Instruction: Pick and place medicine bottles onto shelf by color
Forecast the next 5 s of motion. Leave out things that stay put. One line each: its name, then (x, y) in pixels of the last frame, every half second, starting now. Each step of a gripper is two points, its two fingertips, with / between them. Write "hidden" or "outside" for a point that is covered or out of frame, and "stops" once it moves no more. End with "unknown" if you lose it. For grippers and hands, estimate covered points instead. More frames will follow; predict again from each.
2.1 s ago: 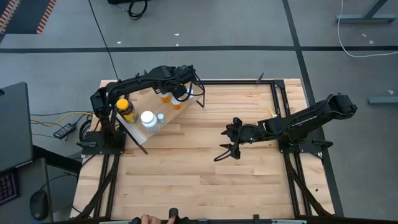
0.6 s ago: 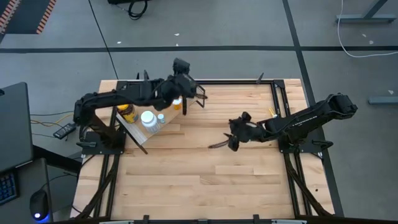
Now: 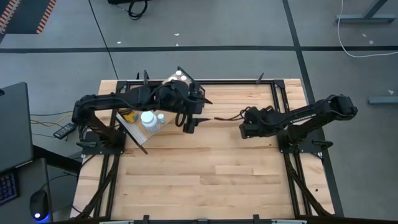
robot's left gripper: (212, 103)/(210, 119) (221, 116)/(217, 130) (220, 123)/(216, 137) (220, 126)/(215, 140) (219, 127)/(214, 140) (218, 127)/(214, 141) (218, 127)/(214, 141) (218, 126)/(214, 140) (216, 126)/(212, 139) (211, 127)/(208, 140) (210, 142)/(205, 155)
robot's right gripper: (247, 118)/(256, 112) (263, 116)/(272, 111) (267, 119)/(276, 116) (269, 116)/(278, 113) (268, 115)/(276, 113) (267, 116)/(274, 114) (268, 115)/(274, 114) (263, 114)/(267, 112) (237, 126)/(240, 123) (228, 140)/(229, 137) (214, 147)/(214, 143)

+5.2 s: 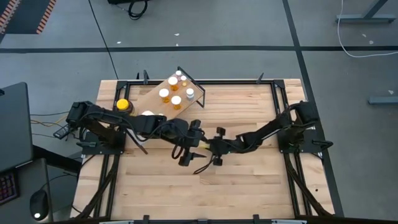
robot's left gripper: (210, 142)/(206, 156) (207, 137)/(205, 151) (204, 137)/(203, 151) (204, 133)/(204, 146) (203, 138)/(203, 149) (206, 140)/(206, 148) (205, 139)/(205, 149) (204, 138)/(205, 148) (205, 141)/(205, 150) (205, 141)/(205, 149) (207, 143)/(207, 147)
robot's right gripper: (207, 148)/(207, 143) (205, 148)/(205, 143) (205, 151)/(205, 143) (220, 143)/(222, 133) (234, 135)/(238, 126) stops

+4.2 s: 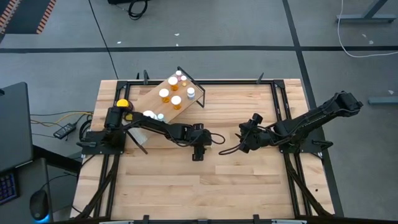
small yellow bottle with white cap: hidden hidden hidden hidden hidden (212, 129) (188, 129) (184, 126) (186, 126) (187, 128) (190, 130)
robot's left gripper: (206, 140)/(206, 149) (207, 141)/(207, 148) (207, 143)/(207, 146) (211, 140)/(211, 144) (217, 124)/(217, 128) (214, 126)/(215, 130) (191, 125)/(193, 129) (184, 123)/(187, 126) (187, 122)/(190, 125) (188, 124)/(191, 126) (190, 127)/(193, 130)
robot's right gripper: (236, 134)/(240, 125) (236, 134)/(240, 125) (236, 134)/(240, 125) (234, 135)/(238, 127) (237, 134)/(240, 124) (237, 138)/(240, 129) (234, 136)/(237, 127) (233, 135)/(236, 126) (228, 138)/(231, 128) (210, 141)/(213, 131) (199, 139)/(200, 129)

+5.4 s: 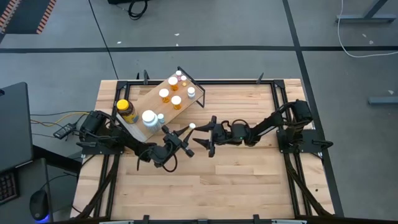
robot's right gripper: (193, 139)/(194, 129) (192, 134)/(194, 125) (193, 131)/(197, 122) (191, 134)/(193, 125) (191, 134)/(193, 125) (192, 132)/(193, 126) (192, 131)/(193, 127) (192, 132)/(193, 127) (204, 137)/(207, 127) (200, 140)/(202, 129) (197, 136)/(200, 126)

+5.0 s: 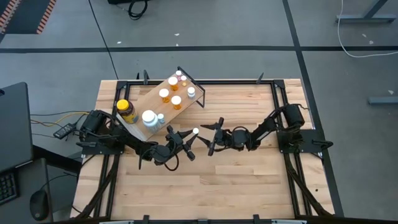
small yellow bottle with white cap: (194, 132) (194, 132) (195, 132) (195, 132) (196, 131) (197, 131) (183, 133) (175, 118) (173, 113) (171, 109) (170, 111)
robot's left gripper: (194, 129)/(197, 133) (194, 129)/(197, 133) (194, 129)/(197, 133) (194, 129)/(197, 133) (193, 128)/(198, 134) (186, 126)/(192, 132) (173, 119)/(180, 126) (159, 115)/(166, 123) (156, 114)/(163, 121) (155, 117)/(162, 125) (156, 118)/(162, 125)
robot's right gripper: (197, 136)/(200, 126) (193, 137)/(196, 127) (193, 135)/(195, 128) (193, 134)/(195, 128) (194, 133)/(196, 128) (194, 132)/(196, 128) (181, 134)/(183, 129) (171, 121)/(172, 116) (168, 114)/(169, 110) (167, 109)/(169, 104) (166, 113)/(168, 108)

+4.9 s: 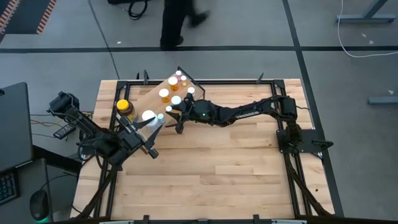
small yellow bottle with white cap: (170, 110) (169, 113) (169, 113) (169, 113) (169, 114) (168, 115) (168, 117) (167, 118) stops
robot's right gripper: (166, 112)/(168, 107) (165, 114)/(167, 110) (165, 114)/(167, 109) (165, 115)/(167, 109) (164, 116)/(167, 109) (165, 119)/(167, 112) (166, 119)/(169, 112) (168, 121)/(171, 114) (169, 126)/(172, 119) (167, 142)/(169, 133) (164, 149)/(164, 139)

